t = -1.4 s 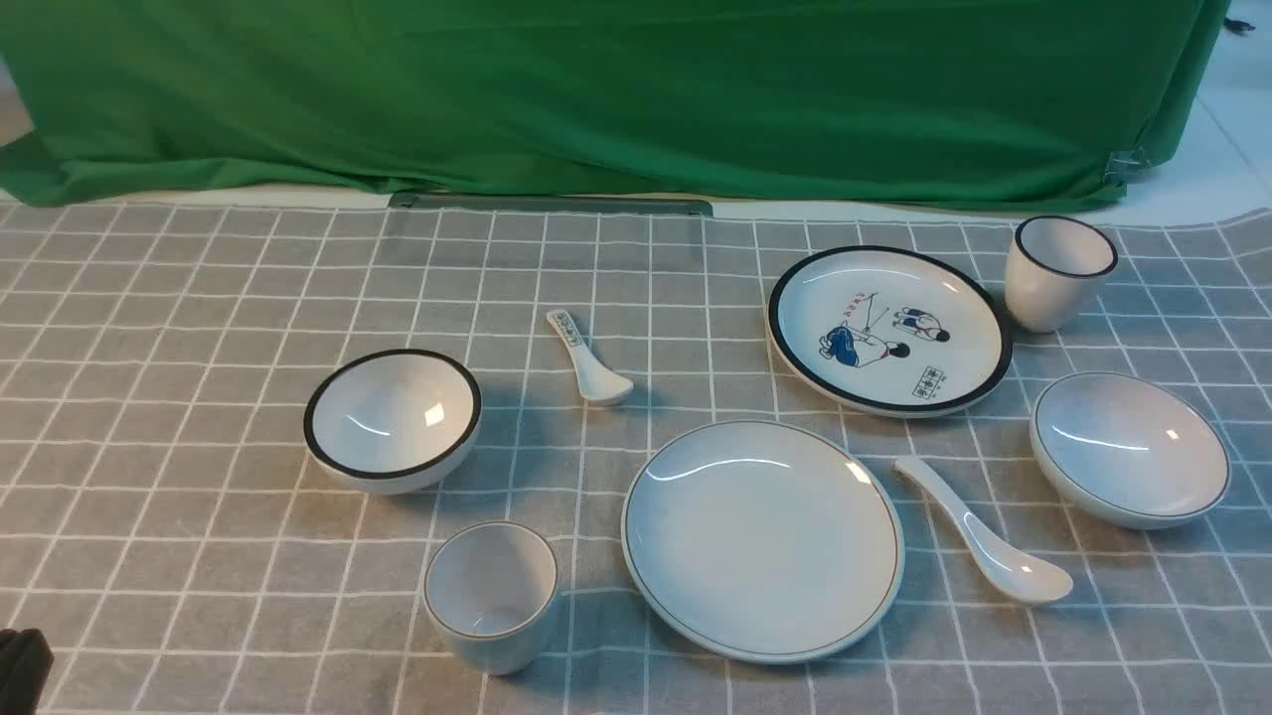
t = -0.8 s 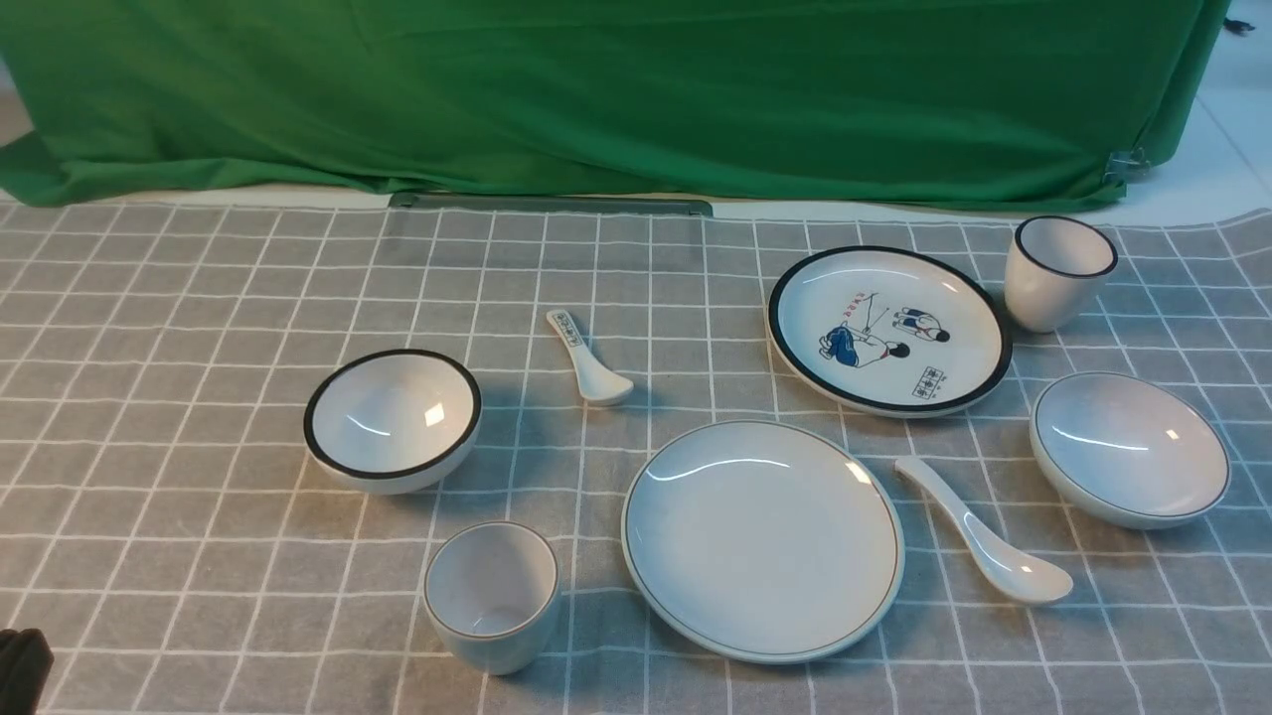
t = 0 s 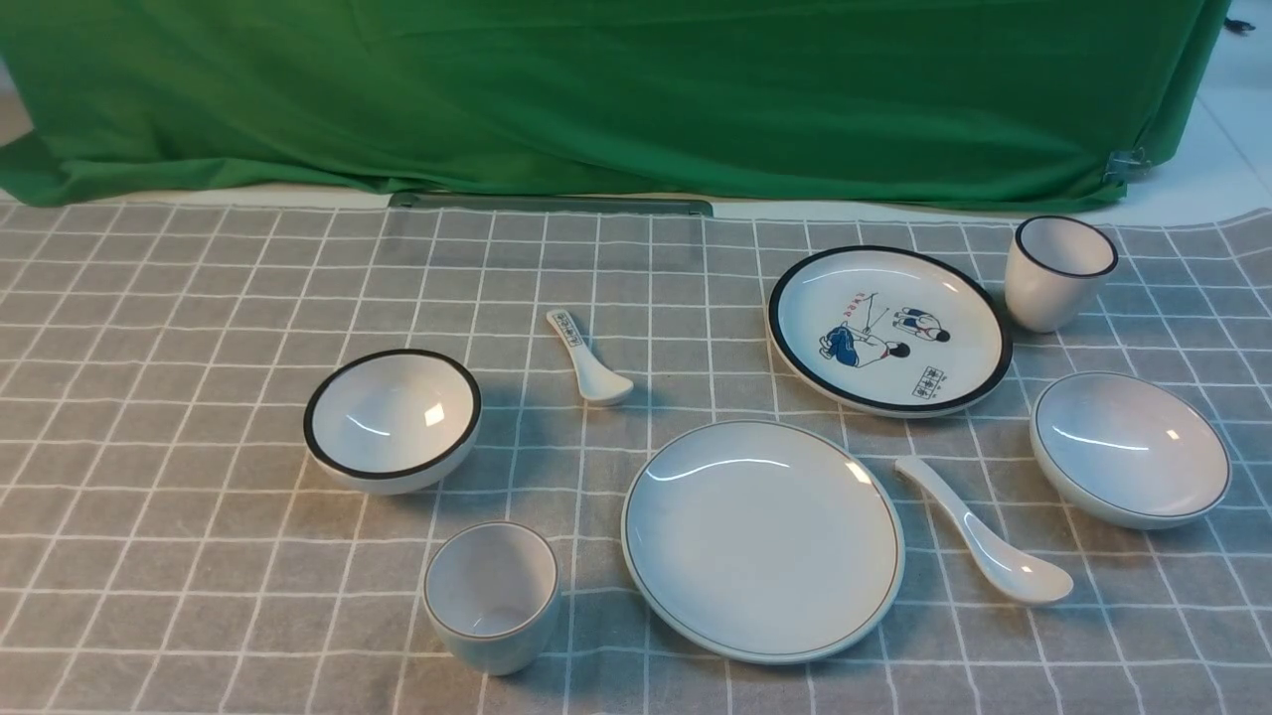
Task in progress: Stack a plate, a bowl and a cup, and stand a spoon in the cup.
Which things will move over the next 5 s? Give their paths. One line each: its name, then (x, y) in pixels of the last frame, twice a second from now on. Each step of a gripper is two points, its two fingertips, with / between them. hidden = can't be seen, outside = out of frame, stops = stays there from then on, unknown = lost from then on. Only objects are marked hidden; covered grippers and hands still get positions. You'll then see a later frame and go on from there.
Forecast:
white bowl with thin rim: (1129, 451) (1129, 451) (1129, 451) (1129, 451) (1129, 451) (1130, 448) (1082, 323) (831, 449) (766, 500) stops
robot's left gripper: outside outside outside (146, 553)/(150, 553) (221, 515)/(224, 515) (211, 518)/(214, 519) (213, 513)/(217, 514) (230, 484)/(232, 484) (230, 485)/(233, 485) (330, 505)/(330, 505) (440, 521)/(460, 527)
robot's right gripper: outside outside outside outside outside (1171, 457)/(1240, 472) (1204, 330)/(1216, 332) (860, 426)/(869, 424) (815, 478)/(835, 473) (907, 411)/(947, 394) (1137, 390)/(1141, 388)

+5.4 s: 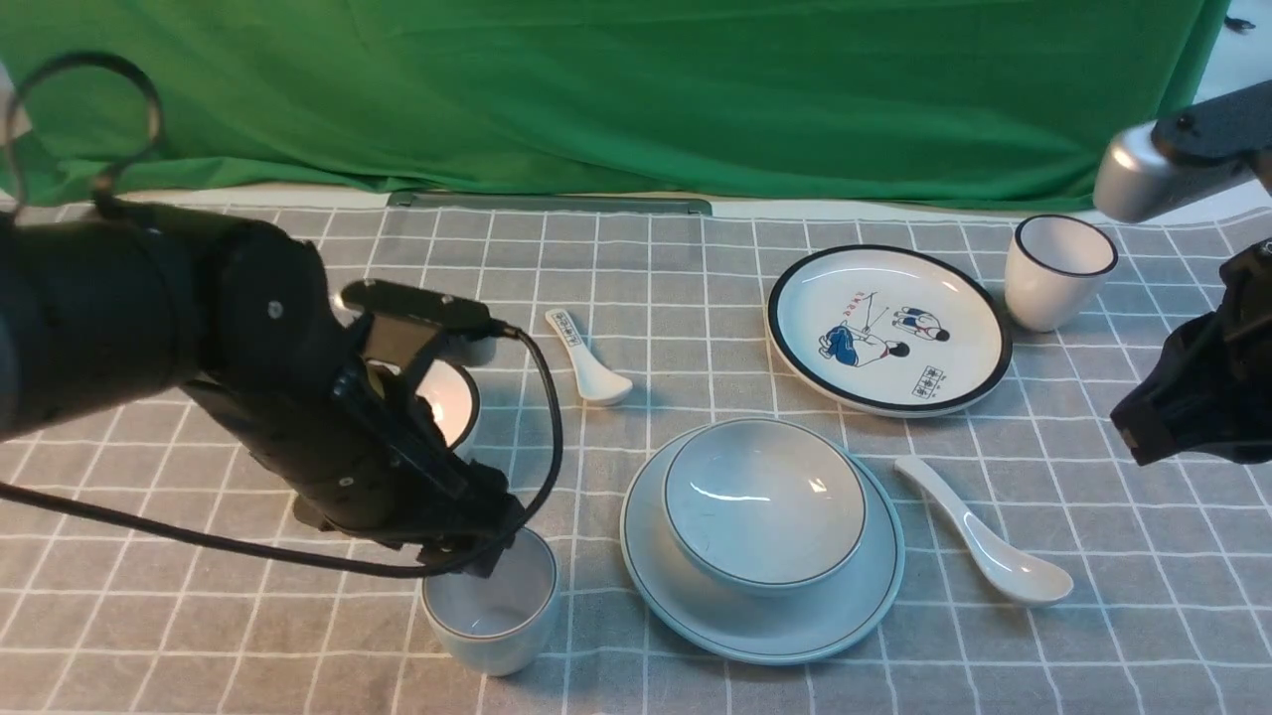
white cup with thin rim: (491, 598) (521, 530) (667, 498) (757, 480) stops
large plain white spoon: (988, 536) (988, 536) (988, 536) (988, 536) (988, 536) (988, 536) (988, 536) (990, 537) (1002, 522) (918, 383) (834, 323)
robot's left gripper: (411, 528)/(483, 555) (470, 527)/(474, 528) (704, 408)/(708, 410) (715, 453)/(720, 456) (716, 442)/(727, 447) (704, 435)/(749, 457) (649, 256)/(669, 265) (471, 441)/(472, 442) (365, 433)/(367, 434) (368, 415)/(370, 415) (375, 377)/(376, 377)
robot's right gripper: (1135, 424)/(1138, 422) (1124, 402)/(1128, 400) (1120, 394)/(1124, 391) (1117, 395)/(1127, 390) (1115, 396)/(1129, 389) (1116, 399)/(1131, 392) (1141, 437)/(1167, 431) (923, 485)/(985, 460) (915, 490)/(940, 480) (900, 281)/(927, 270) (756, 277)/(783, 267)

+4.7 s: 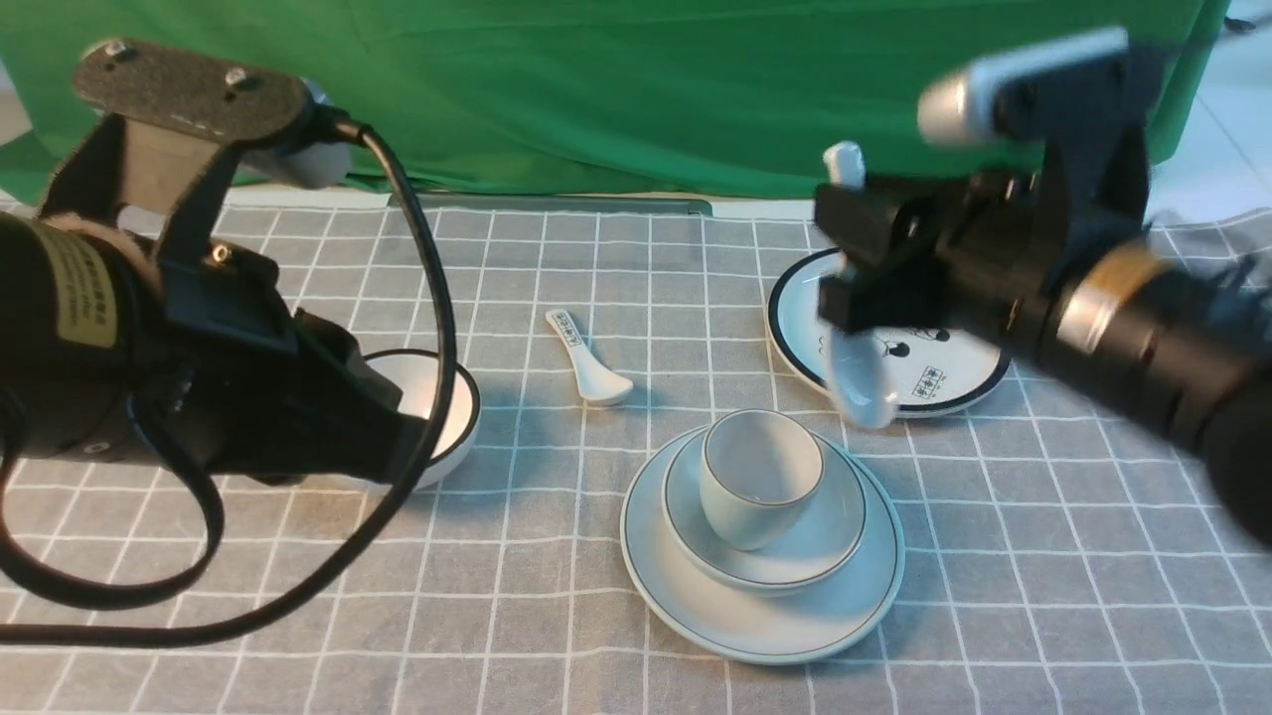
large plain white spoon: (857, 298) (819, 340) (782, 381) (745, 423) stops
robot's left gripper: (366, 404)/(368, 405) (374, 374)/(376, 375) (374, 373)/(376, 374) (363, 364)/(365, 365) (247, 340)/(249, 340) (139, 554)/(140, 555) (140, 512)/(142, 513) (88, 544)/(90, 545) (23, 636)/(25, 636) (36, 649)/(39, 649) (35, 649)/(38, 649)
robot's right gripper: (833, 208)/(862, 199) (741, 287)/(767, 277) (721, 351)/(752, 338) (792, 357)/(831, 333) outside outside outside outside outside outside outside

